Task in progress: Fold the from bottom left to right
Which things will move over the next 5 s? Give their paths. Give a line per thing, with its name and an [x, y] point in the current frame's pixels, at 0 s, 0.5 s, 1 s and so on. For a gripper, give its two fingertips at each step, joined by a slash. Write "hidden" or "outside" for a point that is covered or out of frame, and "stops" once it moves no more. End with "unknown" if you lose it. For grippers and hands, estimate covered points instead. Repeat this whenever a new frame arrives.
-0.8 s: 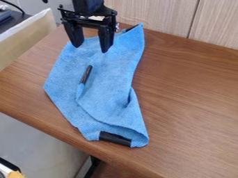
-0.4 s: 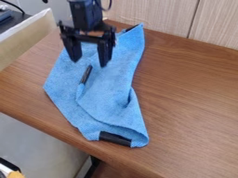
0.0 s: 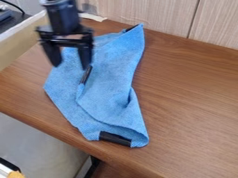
blue cloth with black tape: [102, 86] [101, 85] [100, 85] [97, 83] [95, 82] [107, 89] [119, 96] [123, 99] [120, 99] [110, 97] [109, 95]
black robot gripper: [57, 66]/[85, 69] [49, 72]/[70, 74] [46, 74]/[62, 75] [51, 69]/[62, 71] [56, 64]/[63, 67] [88, 76]/[95, 79] [120, 88]/[127, 91] [132, 92]/[140, 97] [128, 89]/[145, 101] [120, 81]/[146, 95] [122, 59]/[150, 74]

